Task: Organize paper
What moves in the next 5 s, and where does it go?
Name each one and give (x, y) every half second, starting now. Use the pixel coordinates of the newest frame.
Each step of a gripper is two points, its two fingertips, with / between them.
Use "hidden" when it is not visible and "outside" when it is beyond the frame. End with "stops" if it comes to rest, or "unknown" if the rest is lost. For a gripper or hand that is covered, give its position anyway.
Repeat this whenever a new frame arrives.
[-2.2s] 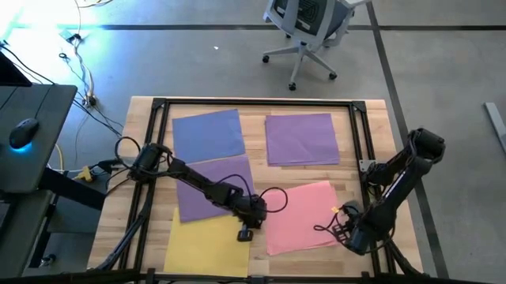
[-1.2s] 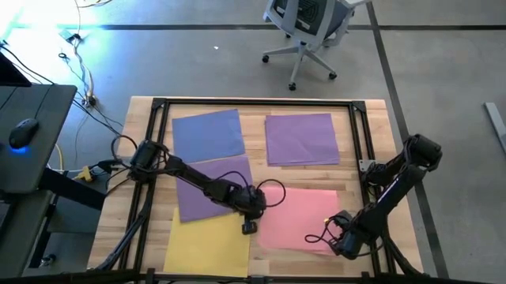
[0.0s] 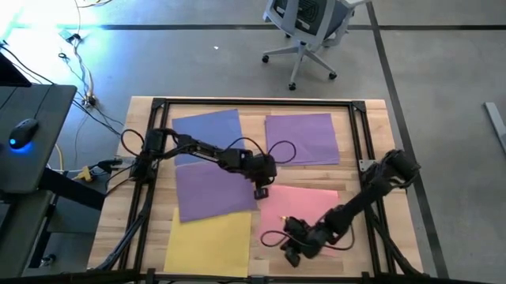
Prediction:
pink paper sheet: (299, 219) (300, 220) (297, 218) (294, 228) (295, 225) (301, 221) stops
robot's left gripper: (270, 183)/(270, 183) (264, 190)/(264, 190) (261, 194)/(261, 194) (264, 195)/(264, 195) (280, 218)/(280, 218) (268, 216)/(268, 216) (252, 227)/(252, 227) (257, 225)/(257, 225) (257, 225)/(257, 225) (261, 222)/(261, 222) (261, 221)/(261, 221)
robot's right gripper: (281, 249)/(281, 249) (278, 242)/(278, 242) (287, 248)/(287, 248) (293, 247)/(293, 247) (308, 274)/(308, 274) (332, 257)/(332, 257) (354, 246)/(354, 246) (346, 247)/(346, 247) (347, 237)/(347, 237) (338, 245)/(338, 245) (343, 255)/(343, 255)

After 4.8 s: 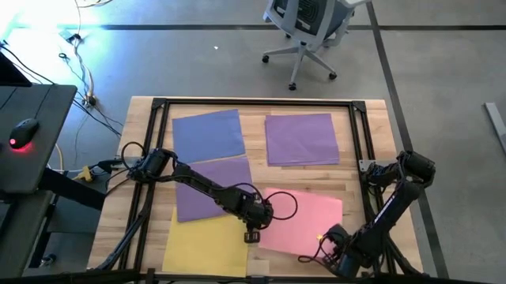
robot's left gripper: (261, 221)/(261, 221) (261, 220)/(261, 220) (264, 212)/(264, 212) (238, 207)/(238, 207) (213, 200)/(213, 200) (206, 199)/(206, 199) (205, 201)/(205, 201) (205, 190)/(205, 191) (199, 184)/(200, 187) (202, 199)/(203, 200) (209, 201)/(209, 202)
robot's right gripper: (342, 253)/(342, 253) (345, 254)/(345, 254) (311, 247)/(311, 247) (319, 241)/(319, 241) (320, 237)/(320, 237) (301, 243)/(301, 243) (302, 247)/(302, 247) (284, 238)/(284, 238) (248, 200)/(255, 198) (243, 204)/(251, 202) (241, 207)/(248, 204)

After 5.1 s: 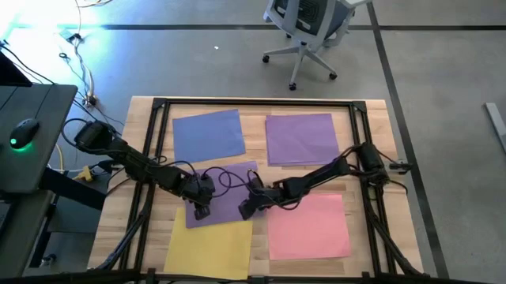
robot's left gripper: (208, 201)/(209, 202) (208, 202)/(208, 203) (207, 203)/(208, 204) (207, 203)/(208, 204) (206, 205)/(206, 206) (208, 206)/(208, 207) (217, 216)/(216, 217) (215, 217)/(215, 218) (215, 218)/(215, 219) (215, 219)/(215, 220) (219, 223)/(218, 225)
robot's right gripper: (239, 208)/(245, 203) (241, 227)/(237, 213) (238, 218)/(235, 207) (237, 211)/(236, 204) (231, 208)/(231, 208) (233, 213)/(233, 213) (233, 215)/(233, 212) (233, 215)/(233, 211) (234, 218)/(234, 214) (238, 216)/(238, 215) (236, 224)/(236, 224)

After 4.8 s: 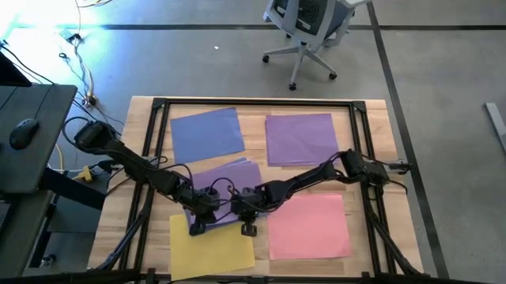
purple paper sheet: (224, 194) (224, 196) (224, 197) (225, 197) (228, 196) (247, 183) (281, 145) (293, 128) (299, 137) stops
robot's left gripper: (216, 221)/(215, 222) (220, 218)/(218, 226) (213, 213)/(211, 219) (213, 215)/(213, 215) (217, 216)/(217, 216) (221, 199)/(219, 206) (205, 149)/(206, 157) (210, 162)/(211, 170) stops
robot's right gripper: (240, 220)/(240, 220) (231, 218)/(231, 218) (230, 220)/(230, 220) (228, 220)/(229, 213) (226, 218)/(227, 213) (243, 202)/(243, 202) (280, 134)/(280, 134) (295, 106)/(295, 106) (300, 144)/(300, 144) (300, 142)/(300, 142) (304, 144)/(304, 143)

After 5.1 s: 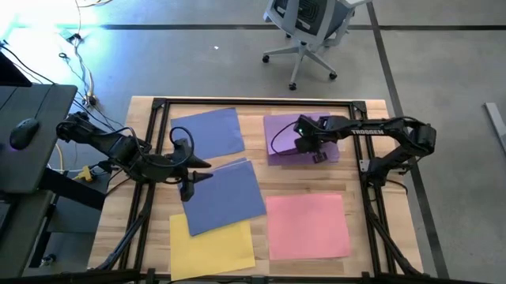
yellow paper sheet: (211, 241) (211, 241) (211, 241) (210, 241) (206, 240) (202, 240) (202, 240) (201, 240) (202, 235) stops
robot's left gripper: (212, 166)/(213, 174) (211, 171)/(212, 179) (203, 171)/(206, 177) (215, 177)/(217, 181) (213, 185)/(216, 190) stops
robot's right gripper: (306, 146)/(305, 143) (316, 155)/(315, 143) (275, 196)/(271, 184) (249, 229)/(243, 217) (237, 223)/(233, 214) (227, 222)/(225, 218) (229, 232)/(226, 223) (227, 237)/(223, 227) (227, 222)/(225, 213) (225, 223)/(225, 218) (226, 226)/(226, 226)

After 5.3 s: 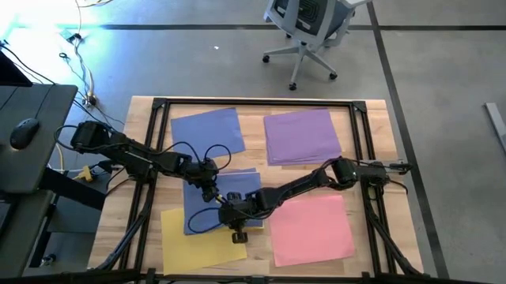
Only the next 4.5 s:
blue paper sheet: (223, 202) (224, 206) (224, 203) (224, 197) (217, 174) (211, 151) (206, 133) stops
robot's left gripper: (213, 187)/(215, 191) (217, 185)/(219, 189) (214, 186)/(216, 191) (213, 188)/(215, 193) (206, 147)/(207, 151) (174, 118)/(174, 121) (176, 121)/(176, 125) (184, 121)/(185, 125) (191, 122)/(193, 125) (194, 124)/(195, 128)
robot's right gripper: (225, 224)/(225, 223) (227, 228)/(227, 227) (226, 227)/(225, 219) (227, 218)/(227, 218) (224, 192)/(224, 192) (212, 128)/(212, 128) (206, 127)/(206, 127) (210, 148)/(210, 148) (206, 134)/(206, 134) (209, 139)/(209, 139)

